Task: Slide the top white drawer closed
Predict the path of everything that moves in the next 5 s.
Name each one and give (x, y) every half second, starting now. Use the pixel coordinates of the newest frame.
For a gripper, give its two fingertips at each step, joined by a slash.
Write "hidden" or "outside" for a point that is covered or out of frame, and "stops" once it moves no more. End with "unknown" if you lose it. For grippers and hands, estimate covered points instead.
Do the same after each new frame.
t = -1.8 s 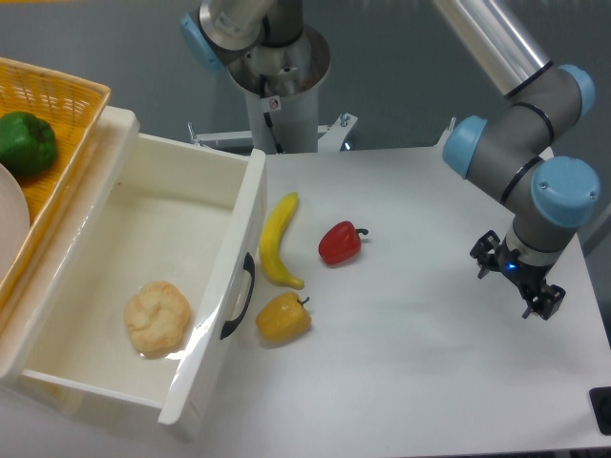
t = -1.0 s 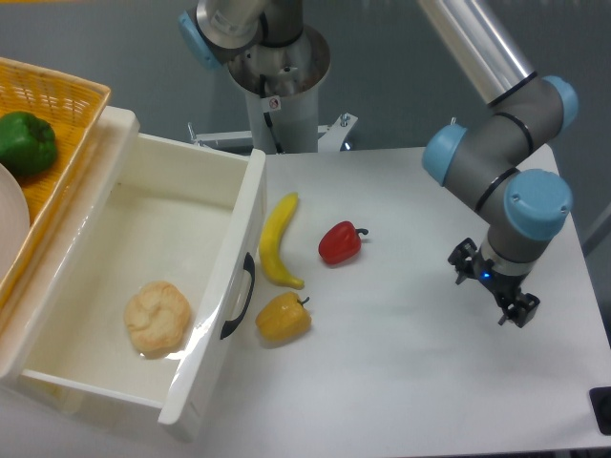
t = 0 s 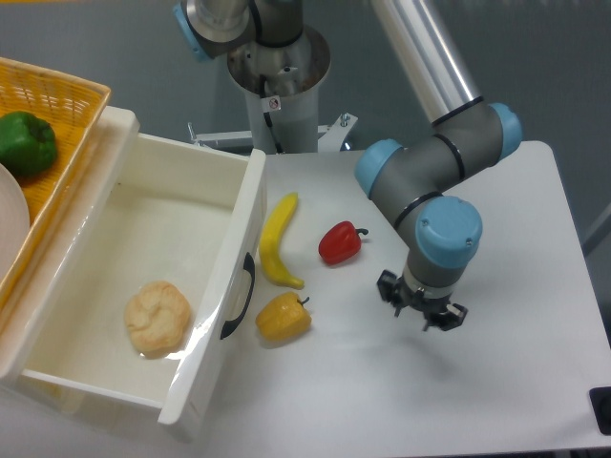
top white drawer: (149, 283) (149, 283) (149, 283) (149, 283) (149, 283) (149, 283) (149, 283) (149, 283) (144, 281) (133, 278) (118, 275)
round bread roll: (158, 318) (158, 318) (158, 318) (158, 318) (158, 318) (158, 318) (158, 318) (158, 318) (154, 316) (143, 312) (128, 309)
gripper: (429, 324)/(399, 309) (387, 332)/(379, 330) (370, 327)/(369, 327) (370, 319)/(370, 319) (337, 308)/(337, 308) (301, 299)/(301, 299) (282, 295)/(282, 295) (269, 294)/(269, 294) (251, 293)/(251, 293) (239, 286)/(239, 286) (222, 283)/(222, 283)

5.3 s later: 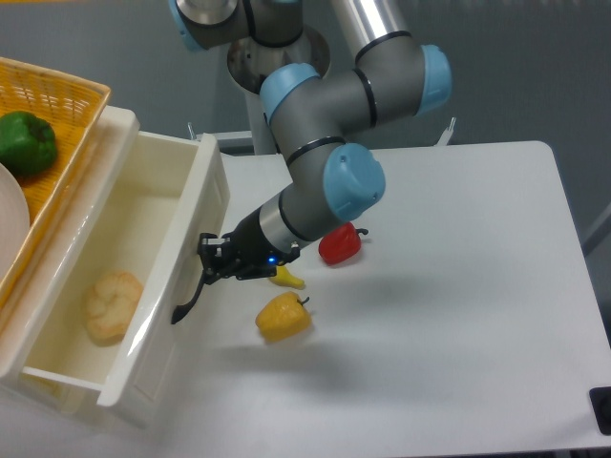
top white drawer: (103, 272) (83, 269) (62, 265) (49, 263) (40, 261) (34, 260) stops
round bread roll: (115, 306) (93, 302) (72, 298) hidden hidden hidden hidden hidden hidden hidden hidden
gripper: (206, 278)/(206, 278) (183, 275)/(183, 275) (162, 271)/(162, 271) (150, 267)/(150, 267) (141, 267)/(141, 267) (134, 266)/(134, 266) (133, 267)/(133, 267) (186, 282)/(181, 280) (303, 294)/(291, 292) (402, 294)/(382, 291) (469, 290)/(437, 285)

